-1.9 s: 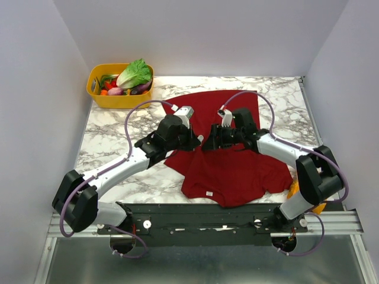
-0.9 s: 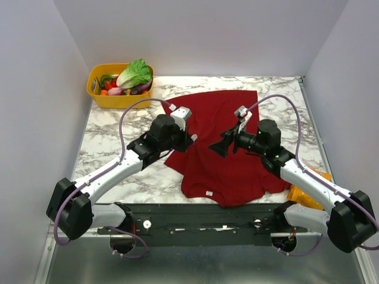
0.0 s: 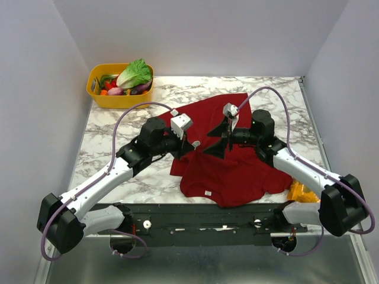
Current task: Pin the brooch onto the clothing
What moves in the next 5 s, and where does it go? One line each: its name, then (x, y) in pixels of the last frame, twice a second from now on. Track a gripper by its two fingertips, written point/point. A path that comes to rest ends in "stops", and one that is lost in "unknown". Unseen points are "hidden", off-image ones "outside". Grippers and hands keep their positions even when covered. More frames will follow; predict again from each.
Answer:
robot's right gripper: (203, 151)/(206, 135) (202, 156)/(200, 143) (201, 157)/(198, 147) (199, 153)/(198, 149) (198, 151)/(197, 149) (197, 150)/(197, 150) (196, 148)/(196, 148) (195, 144)/(195, 143) (194, 144)/(194, 144) (194, 143)/(195, 142) (197, 138)/(199, 137)

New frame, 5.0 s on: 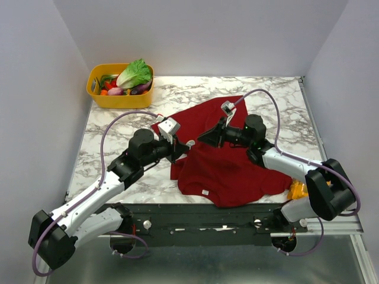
round gold brooch: (190, 144) (190, 144) (186, 143) hidden hidden hidden (179, 148) stops
robot's left gripper: (189, 146)/(189, 146) (189, 146)/(189, 146) (184, 145)/(184, 145) (177, 144)/(177, 144) (185, 151)/(185, 151) (182, 136)/(200, 147) (167, 122)/(184, 124) (150, 142)/(162, 133) (151, 137)/(161, 129) (156, 130)/(166, 124) (166, 128)/(166, 128)
robot's right gripper: (197, 138)/(199, 137) (196, 145)/(199, 135) (197, 145)/(202, 132) (200, 136)/(211, 127) (214, 127)/(228, 125) (219, 127)/(233, 126) (219, 113)/(234, 113) (226, 105)/(242, 108) (239, 107)/(254, 114) (238, 111)/(252, 119) (238, 109)/(248, 114)

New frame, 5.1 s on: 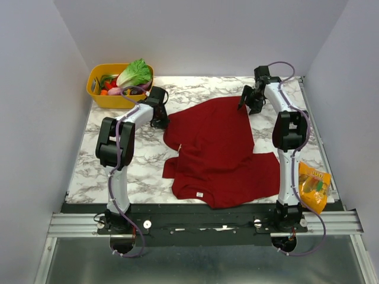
red T-shirt: (219, 154) (218, 154) (219, 157) (220, 160) (220, 161) (220, 161) (220, 161) (220, 160) (219, 156) (214, 132) (204, 108)
round gold brooch: (179, 148) (179, 149) (179, 149) (179, 149) (179, 149) (179, 149) (179, 149) (179, 149) (180, 149) (187, 138) (182, 141)
robot's left gripper: (166, 128)/(166, 128) (163, 128)/(163, 128) (167, 139)/(167, 139) (164, 138)/(164, 138) (164, 136)/(164, 136) (165, 136)/(165, 136) (167, 136)/(167, 136) (168, 130)/(168, 130) (167, 122)/(167, 122) (163, 80)/(163, 80) (127, 59)/(127, 59)
robot's right gripper: (238, 110)/(249, 115) (237, 111)/(248, 114) (232, 124)/(238, 125) (241, 145)/(242, 145) (232, 117)/(247, 117) (234, 118)/(246, 120) (236, 120)/(243, 121) (239, 127)/(239, 127) (241, 110)/(241, 110) (256, 71)/(256, 71) (302, 72)/(302, 72)

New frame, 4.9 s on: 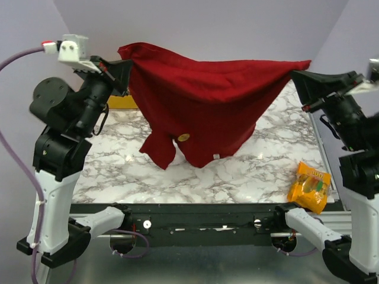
red T-shirt: (203, 103) (212, 127) (211, 152) (207, 160) (206, 151) (207, 144) (207, 144) (207, 143) (206, 143) (204, 142) (202, 142)
round gold brooch: (184, 137) (176, 154) (167, 184) (178, 167) (180, 161) (180, 153) (180, 153) (180, 153) (179, 153) (177, 152) (172, 151)
robot's left gripper: (131, 59)/(131, 59) (123, 69)/(123, 69) (143, 66)/(143, 66) (167, 90)/(167, 90) (171, 79)/(171, 79) (159, 79)/(175, 77) (157, 86)/(173, 84) (158, 123)/(158, 123) (144, 153)/(144, 153) (137, 150)/(137, 150) (128, 147)/(128, 147)
robot's right gripper: (292, 68)/(292, 68) (319, 88)/(319, 88) (295, 80)/(295, 80) (247, 98)/(247, 98) (251, 85)/(251, 85) (242, 72)/(257, 76) (248, 75)/(264, 80) (244, 119)/(258, 126) (249, 133)/(261, 141) (253, 141)/(264, 148) (258, 149)/(258, 149)

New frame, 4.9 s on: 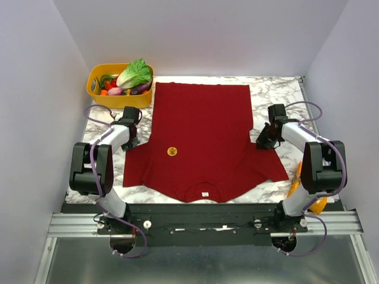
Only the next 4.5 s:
robot's left gripper: (128, 149)/(128, 149) (131, 150)/(131, 150) (130, 151)/(130, 151) (123, 153)/(123, 153) (120, 155)/(120, 155) (126, 143)/(126, 143) (138, 124)/(158, 122) (143, 116)/(163, 115) stops
robot's right gripper: (258, 148)/(258, 148) (258, 151)/(258, 151) (258, 152)/(258, 152) (259, 152)/(259, 152) (260, 151)/(260, 151) (266, 139)/(266, 139) (268, 123)/(268, 123) (256, 117)/(271, 116) (260, 113)/(275, 109) (260, 113)/(274, 108)

